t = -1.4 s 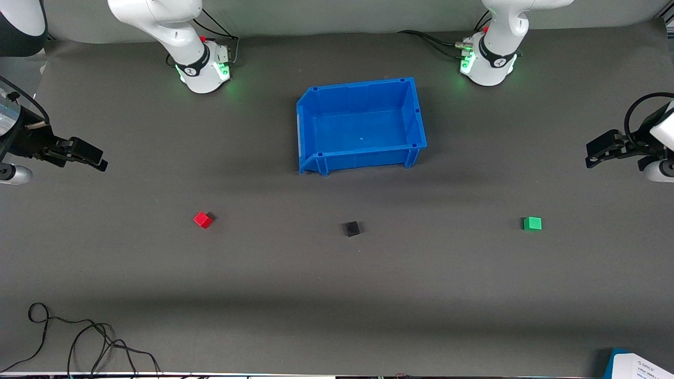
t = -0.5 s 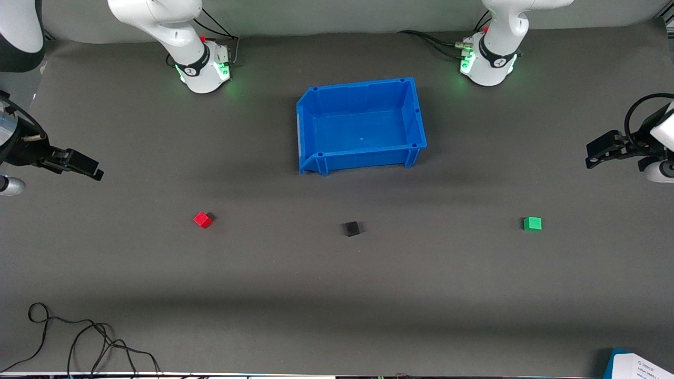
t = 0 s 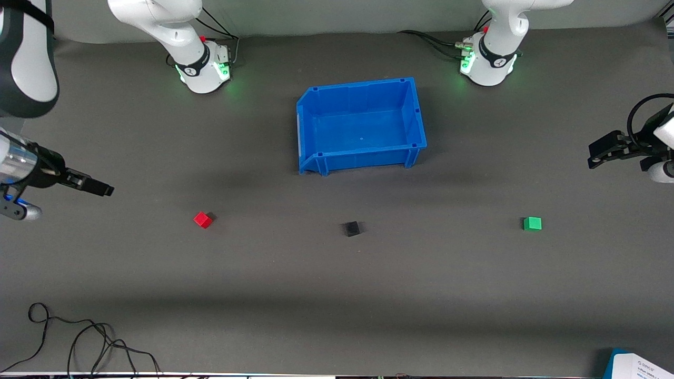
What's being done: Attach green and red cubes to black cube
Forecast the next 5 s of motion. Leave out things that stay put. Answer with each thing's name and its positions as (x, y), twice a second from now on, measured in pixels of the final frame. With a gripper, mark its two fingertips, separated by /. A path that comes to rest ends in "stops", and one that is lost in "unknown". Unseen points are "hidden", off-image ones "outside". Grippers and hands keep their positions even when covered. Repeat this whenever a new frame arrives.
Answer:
red cube: (203, 220) (203, 220) (203, 220) (203, 220) (203, 220) (203, 220) (206, 221) (210, 223) (214, 225) (242, 231) (281, 238)
robot's left gripper: (592, 164)/(640, 166) (602, 173)/(642, 158) (650, 174)/(667, 141) (655, 202)/(650, 163) (612, 230)/(603, 195) (563, 237)/(558, 206) (544, 236)/(540, 208) (533, 238)/(530, 212) (532, 239)/(530, 213) (536, 237)/(534, 216) (534, 235)/(532, 219)
robot's right gripper: (82, 179)/(112, 192) (133, 183)/(153, 207) (169, 203)/(185, 223) (186, 211)/(201, 228) (190, 218)/(204, 234) (194, 219)/(205, 233) (205, 220)/(215, 231) (205, 224)/(212, 233) (211, 223)/(217, 232) (239, 228)/(243, 240) (281, 234)/(283, 246)

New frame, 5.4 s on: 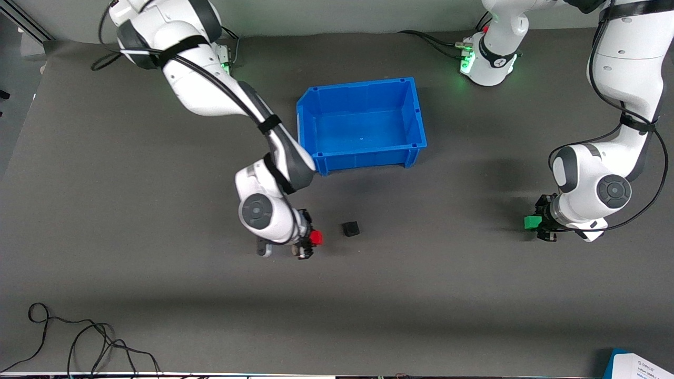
red cube: (315, 238) (328, 231) (334, 230) (337, 231) (339, 231) (343, 233) stops
green cube: (533, 222) (530, 233) (499, 241) (450, 239) (412, 234) (387, 228) (378, 227) (374, 228) stops
robot's left gripper: (534, 229)/(534, 219) (541, 238)/(540, 226) (503, 247)/(500, 235) (453, 247)/(450, 235) (414, 240)/(412, 229) (389, 234)/(388, 223) (377, 231)/(376, 220) (374, 231)/(374, 220) (375, 233)/(374, 223) (373, 235)/(372, 224) (373, 240)/(371, 222)
robot's right gripper: (313, 233)/(313, 245) (330, 225)/(331, 237) (331, 227)/(332, 238) (333, 230)/(334, 241) (337, 227)/(338, 238) (341, 230)/(341, 242) (346, 229)/(346, 240) (346, 228)/(346, 240) (346, 228)/(346, 240) (347, 225)/(347, 244) (345, 217)/(346, 245)

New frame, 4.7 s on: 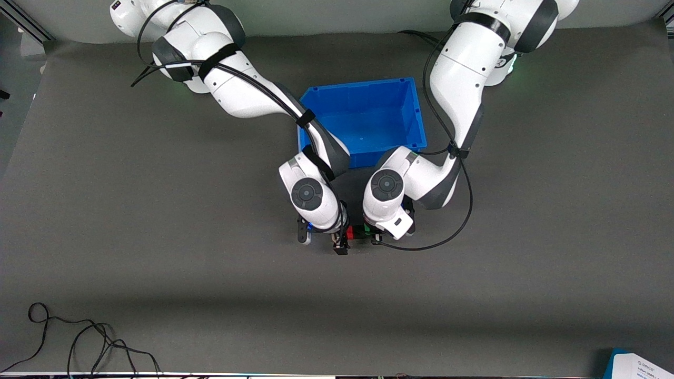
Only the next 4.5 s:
robot's left gripper: (373, 236)/(372, 225) (373, 245)/(371, 219) (381, 244)/(379, 216) (403, 251)/(400, 221) (450, 248)/(447, 214) (524, 228)/(524, 189) (602, 198)/(612, 157) (621, 164)/(657, 137) (601, 151)/(646, 135) (599, 151)/(647, 143)
robot's right gripper: (347, 220)/(348, 247) (342, 218)/(344, 247) (308, 221)/(315, 252) (245, 223)/(262, 251) (164, 208)/(188, 231) (126, 201)/(157, 215) (98, 181)/(132, 191) (86, 163)/(122, 170) stops

